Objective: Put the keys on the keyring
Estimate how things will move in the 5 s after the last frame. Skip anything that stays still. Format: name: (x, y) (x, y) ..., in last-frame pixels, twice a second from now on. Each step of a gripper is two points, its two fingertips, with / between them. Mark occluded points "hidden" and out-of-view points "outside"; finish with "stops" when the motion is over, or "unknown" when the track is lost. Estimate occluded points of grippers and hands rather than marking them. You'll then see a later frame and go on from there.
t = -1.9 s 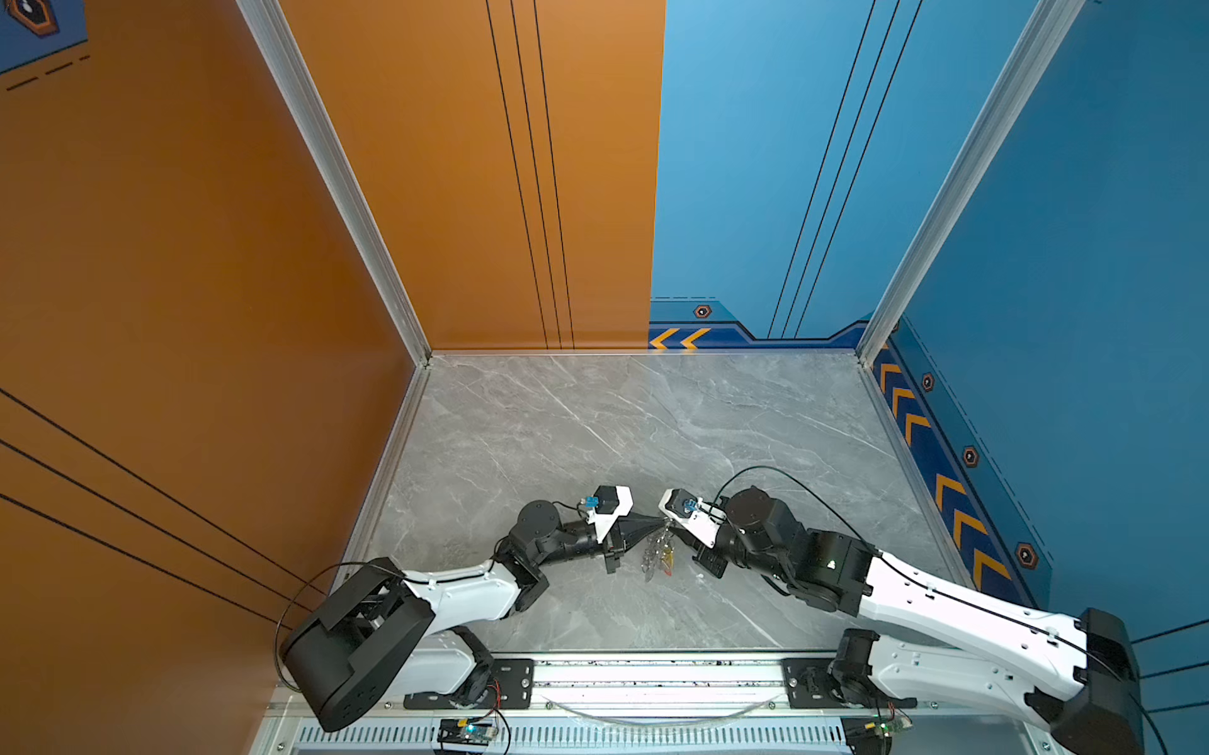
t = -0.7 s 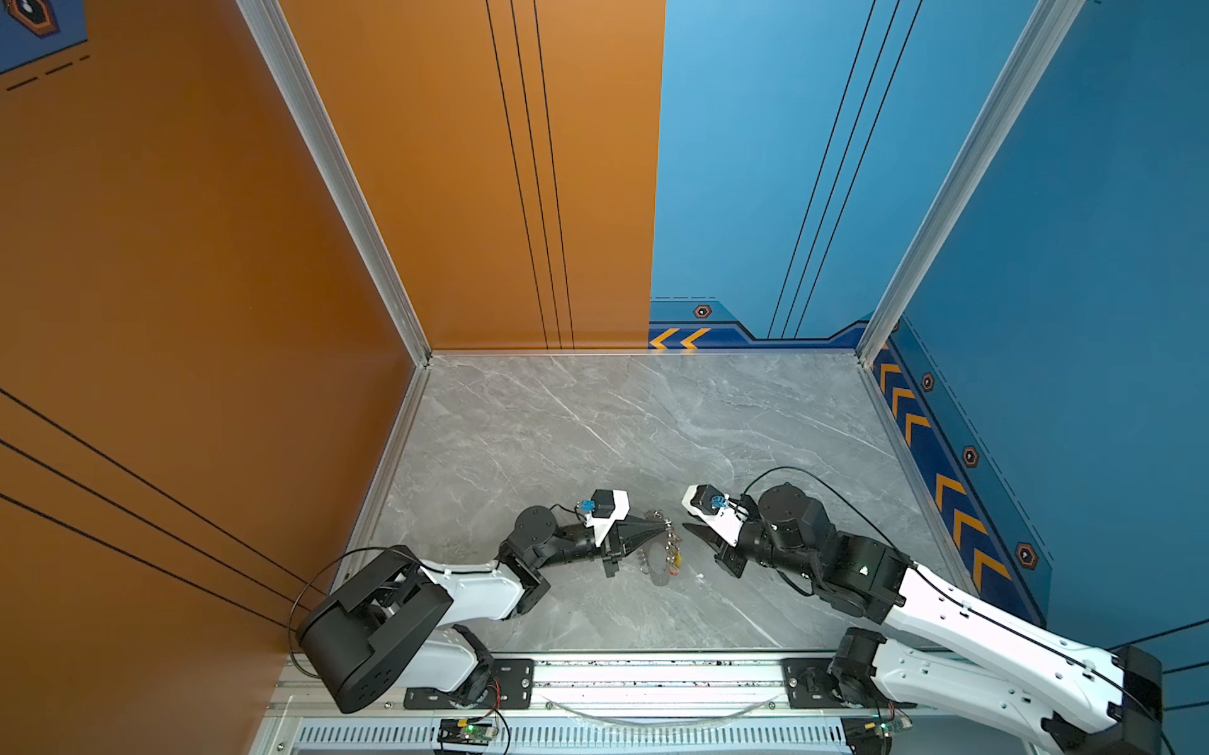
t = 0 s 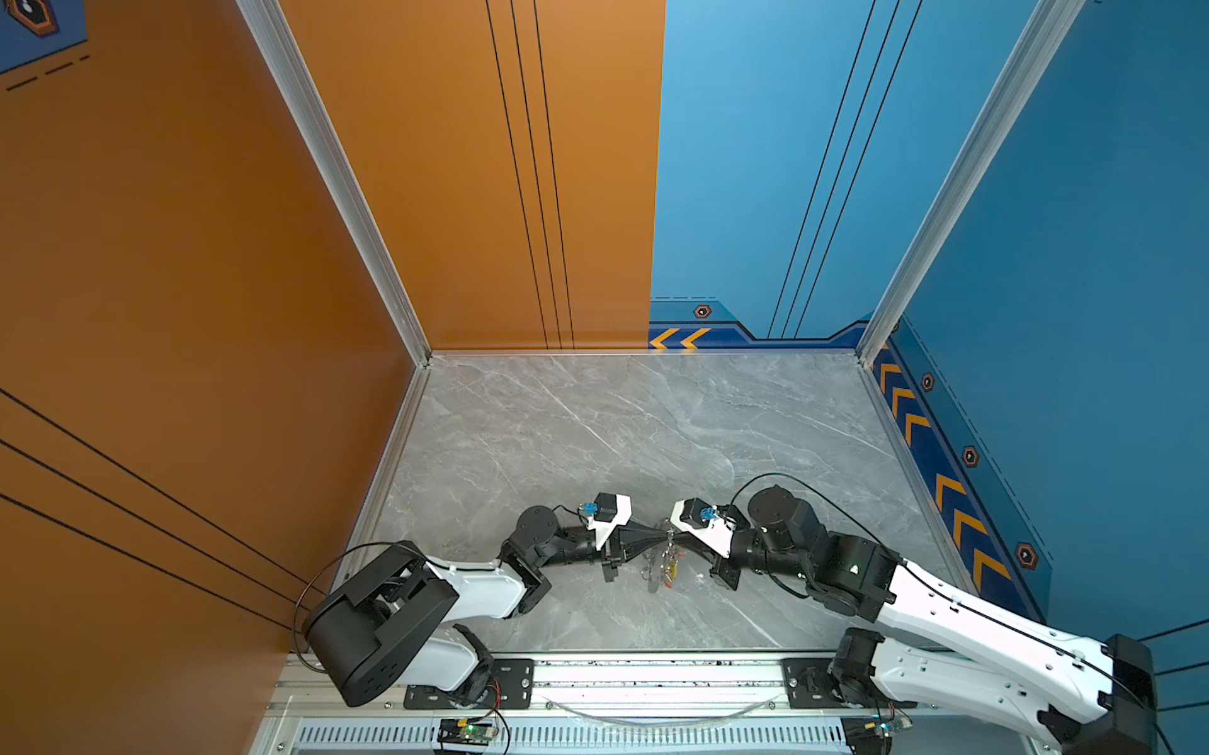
robot's right gripper: (675, 539)/(676, 538) (681, 542)/(684, 534) (678, 544)/(680, 536) (676, 546)/(676, 545) (682, 543)/(682, 542) (677, 547)/(677, 546) (676, 549)/(676, 548) (672, 548)/(672, 547) (671, 545)/(672, 538) (688, 523)/(694, 509) (680, 534)/(687, 518)

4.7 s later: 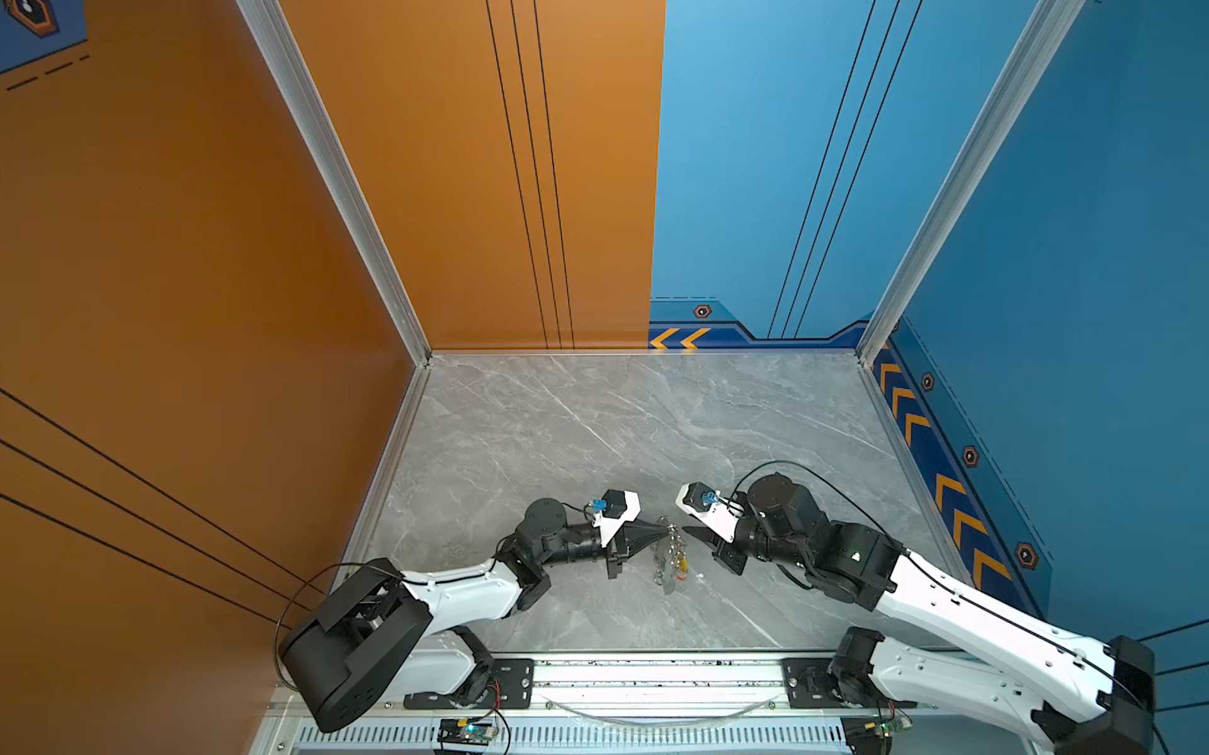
robot's right gripper: (685, 529)/(690, 516) (677, 533)/(685, 516) (677, 533)/(686, 515) (674, 537)/(682, 519) (677, 538)/(685, 521) (687, 526)/(692, 515) (677, 540)/(679, 531) (677, 541)/(677, 540) (676, 544)/(676, 543) (673, 545)/(673, 544) (675, 535)/(678, 525)

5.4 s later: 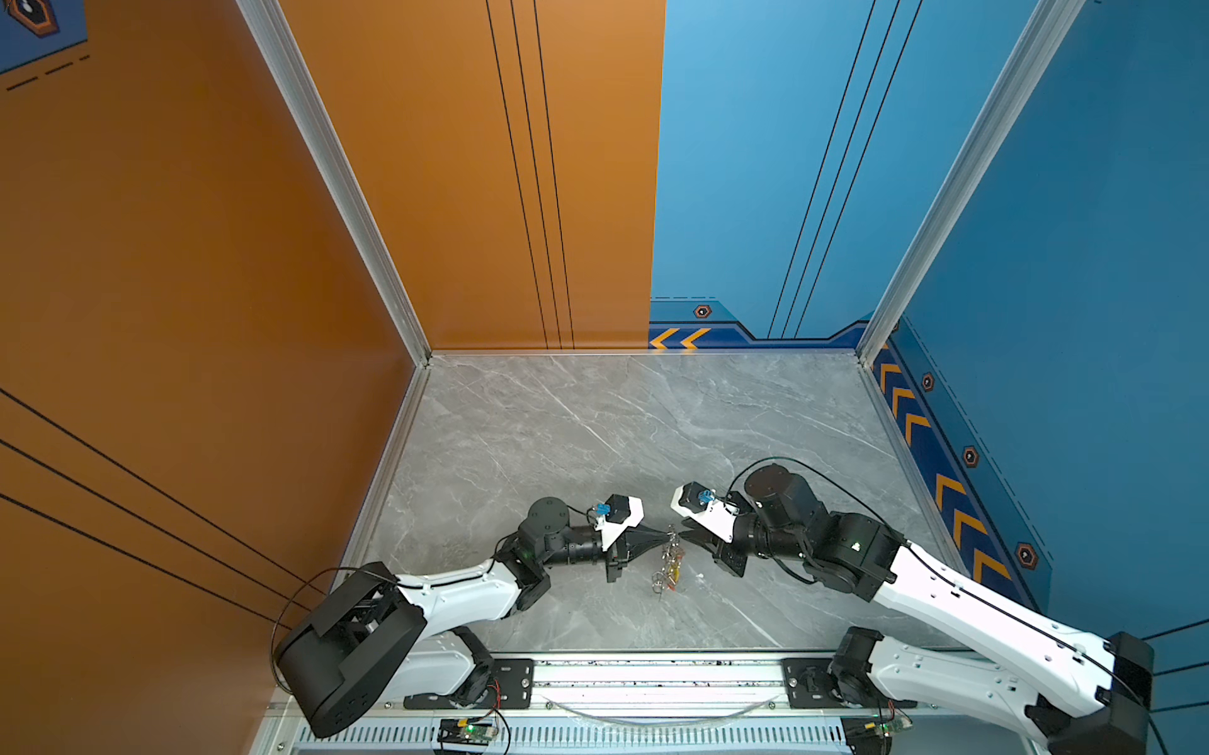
robot's right gripper: (681, 535)/(684, 525) (680, 544)/(685, 532) (680, 542)/(685, 532) (679, 543)/(680, 540) (672, 549)/(673, 548) (672, 549)/(675, 542) (687, 530)/(692, 519) (677, 536)/(681, 526) (673, 539)/(674, 538) stops

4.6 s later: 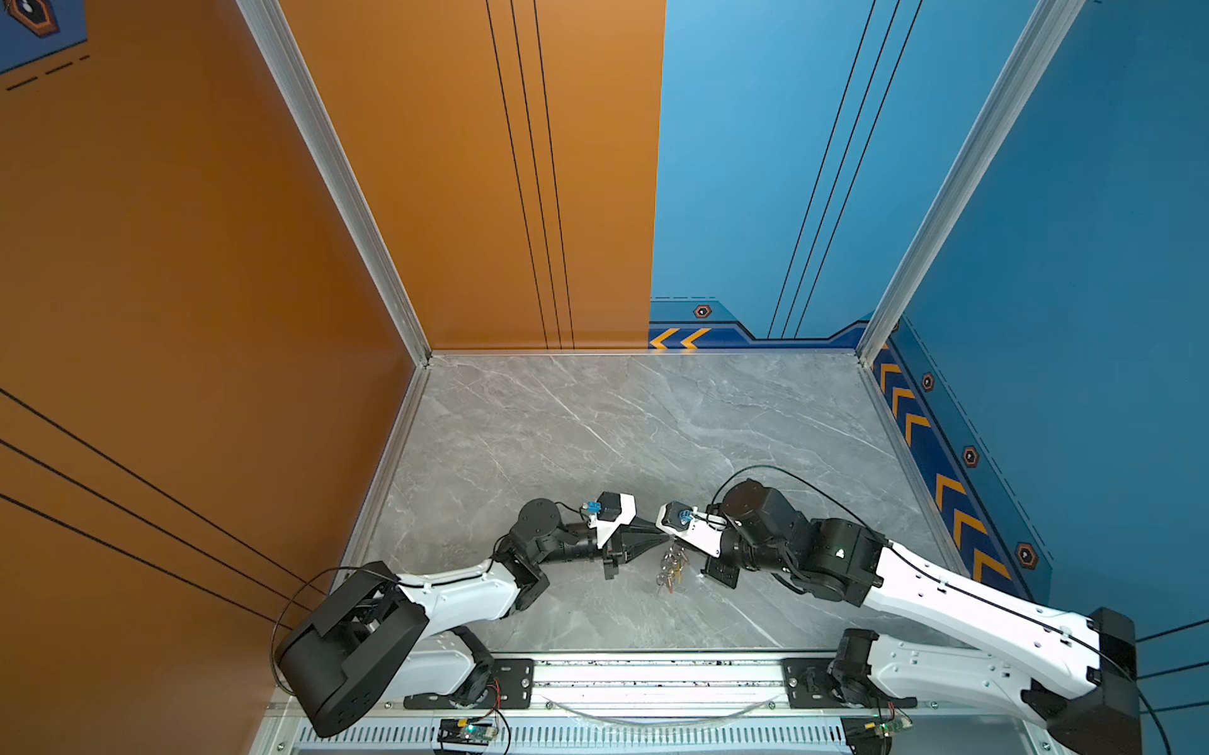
metal keyring plate with small rings: (671, 559) (669, 560) (667, 561) (665, 562) (666, 558) (666, 553) (667, 549) (666, 545) (664, 537) (660, 524) (668, 521)
yellow-headed key: (674, 570) (674, 572) (674, 574) (674, 576) (674, 568) (673, 558) (676, 550) (680, 548) (681, 542) (677, 532) (687, 527)
robot's left gripper: (667, 531)/(668, 539) (667, 536)/(668, 544) (669, 541)/(670, 544) (670, 543)/(670, 543) (668, 534)/(668, 534) (666, 524)/(666, 525) (665, 520)/(665, 520) (666, 520)/(666, 521) (667, 509)/(667, 509) (669, 496)/(669, 496) (669, 494)/(670, 494)
robot's right gripper: (678, 541)/(678, 540) (676, 544)/(676, 543) (674, 543)/(674, 542) (672, 544)/(675, 534) (685, 540)/(690, 526) (671, 538)/(679, 524) (675, 525)/(677, 521) (679, 523)/(679, 522) (674, 517)/(675, 516) (675, 507)/(677, 505) (693, 505)/(703, 492)

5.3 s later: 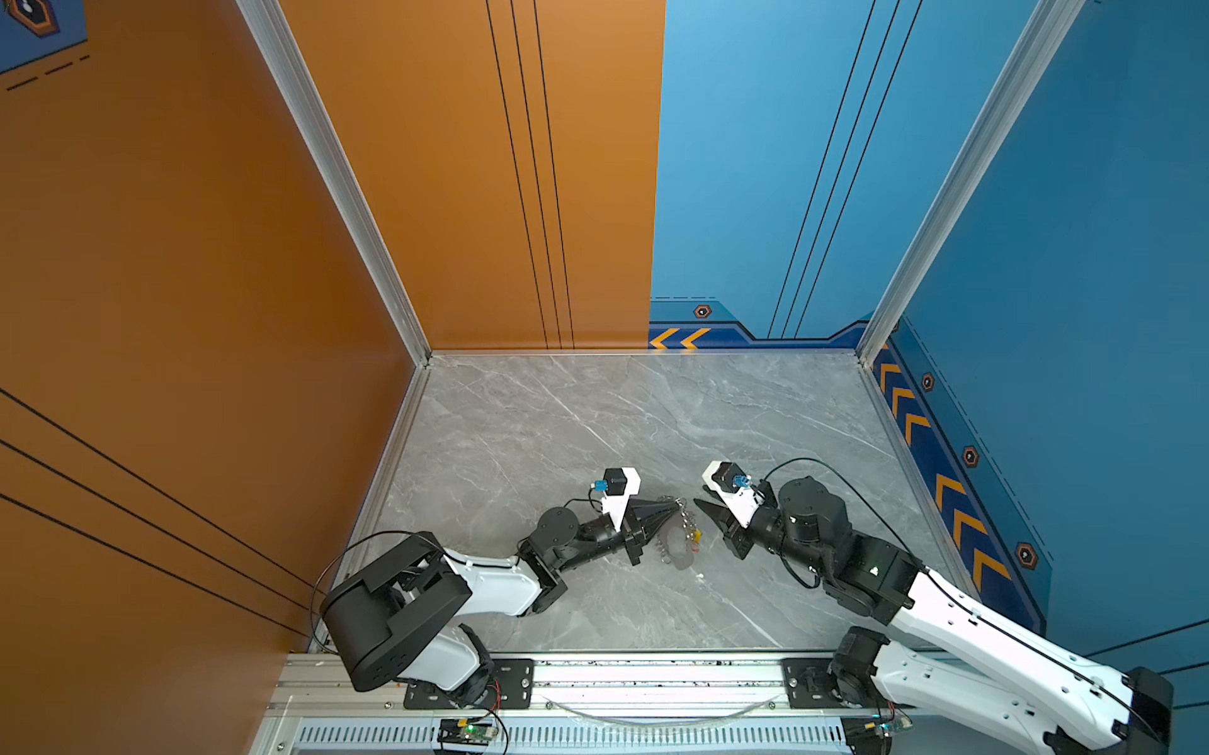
metal keyring plate with small rings: (676, 532) (678, 551) (673, 551) (677, 554) (672, 561) (672, 564) (670, 559) (667, 553) (665, 547) stops
yellow-headed key: (695, 534) (689, 559) (686, 559) (686, 563) (683, 573) (683, 577) (684, 571) (684, 562) (683, 555) stops
robot's left gripper: (677, 506)/(677, 506) (681, 524)/(681, 524) (679, 526)/(679, 527) (671, 529)/(673, 540) (670, 533)/(672, 545) (671, 539)/(672, 542) (672, 542)/(672, 542) (670, 531)/(670, 531) (668, 520)/(668, 520) stops
robot's right gripper: (696, 501)/(704, 489) (687, 524)/(690, 517) (686, 529)/(687, 528) (687, 531)/(687, 530) (683, 542)/(683, 542) (680, 544)/(680, 543) (681, 543)/(681, 542) (694, 532)/(698, 521) (682, 529)/(686, 519) (671, 533)/(676, 520) (674, 524)/(675, 524)

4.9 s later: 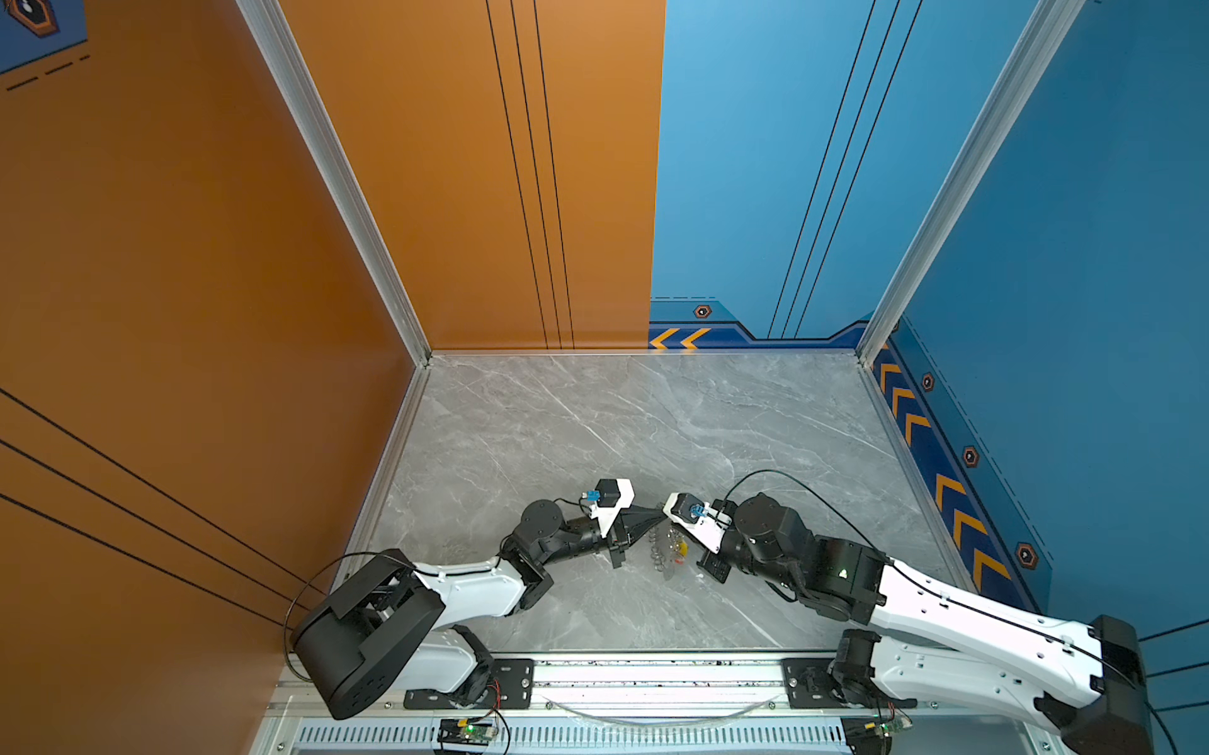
metal keyring plate with small rings: (663, 540) (666, 540) (670, 540) (673, 541) (674, 550) (669, 552) (673, 556) (676, 562) (676, 560) (674, 559) (668, 554)
yellow-headed key: (682, 547) (685, 547) (689, 547) (691, 549) (690, 555) (686, 562) (686, 569) (688, 574) (689, 572) (687, 569) (686, 561)
robot's left gripper: (666, 514)/(666, 514) (668, 511)/(668, 511) (669, 508)/(670, 509) (675, 519)/(675, 519) (677, 527)/(677, 527) (676, 527)/(676, 527) stops

